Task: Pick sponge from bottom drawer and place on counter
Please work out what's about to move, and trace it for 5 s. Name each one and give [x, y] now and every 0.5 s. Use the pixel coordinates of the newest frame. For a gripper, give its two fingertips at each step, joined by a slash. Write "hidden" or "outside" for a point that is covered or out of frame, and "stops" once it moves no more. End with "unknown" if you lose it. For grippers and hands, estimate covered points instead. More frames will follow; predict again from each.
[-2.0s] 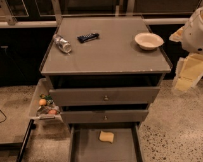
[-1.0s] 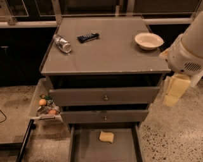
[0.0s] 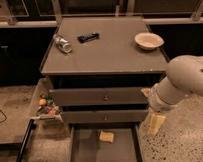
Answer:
robot gripper: [141, 90]/[151, 134] [141, 90]/[151, 135] [140, 98]/[147, 140] [138, 106]/[143, 145] [134, 112]/[138, 150] [131, 117]/[133, 153] [128, 121]/[128, 154] [125, 124]/[124, 155] [122, 125]/[121, 155] [119, 126]/[119, 156] [117, 127]/[116, 155]

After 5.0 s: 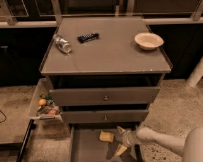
robot gripper: [117, 127]/[116, 155] [116, 126]/[115, 153] [114, 125]/[113, 151] [112, 126]/[111, 151] [110, 127]/[109, 152] [108, 128]/[107, 151] [106, 131]/[105, 148] [105, 134]/[105, 144] stops

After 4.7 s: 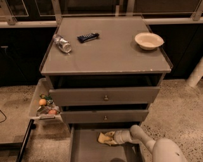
robot gripper: [105, 134]/[104, 142] [105, 135]/[105, 144] [106, 132]/[106, 149] [108, 128]/[107, 153] [109, 128]/[107, 154] [109, 129]/[107, 155] [108, 131]/[106, 153] [107, 133]/[105, 150] [106, 135]/[105, 147] stops

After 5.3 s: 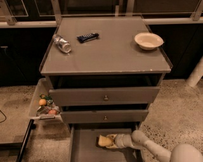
yellow sponge: [106, 141] [107, 141] [110, 139] [115, 135] [121, 131] [120, 129] [121, 127] [125, 122] [132, 113] [137, 103] [137, 106]
robot gripper: [107, 136]/[106, 147] [107, 135]/[107, 146] [110, 133]/[111, 145] [114, 129]/[115, 142] [120, 124]/[121, 138] [120, 123]/[121, 137] [121, 120]/[123, 134] [125, 114]/[127, 130] [132, 104]/[134, 121] [137, 94]/[140, 113] [136, 97]/[139, 115]

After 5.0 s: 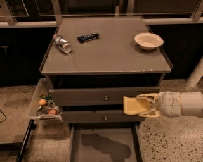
yellow sponge: [137, 106] [130, 100] [121, 87] [117, 64] [118, 50] [117, 50] [116, 49] [113, 41] [111, 41] [110, 42] [111, 44]
robot gripper: [136, 97]/[139, 115] [128, 91]/[133, 109] [118, 76]/[125, 96] [115, 54]/[120, 74] [117, 41]/[120, 61] [117, 41]/[118, 60] [116, 41]/[116, 59] [114, 35]/[112, 51] [112, 35]/[110, 50] [111, 36]/[109, 49] [113, 38]/[110, 51]

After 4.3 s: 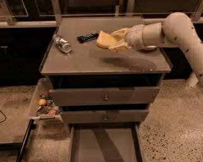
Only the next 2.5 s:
yellow sponge: [109, 41] [111, 43] [112, 45] [113, 47] [113, 47] [115, 51]
robot gripper: [111, 35]/[108, 48] [112, 37]/[110, 50] [114, 40]/[111, 52] [115, 41]/[113, 53] [115, 41]/[113, 54] [120, 33]/[115, 61]

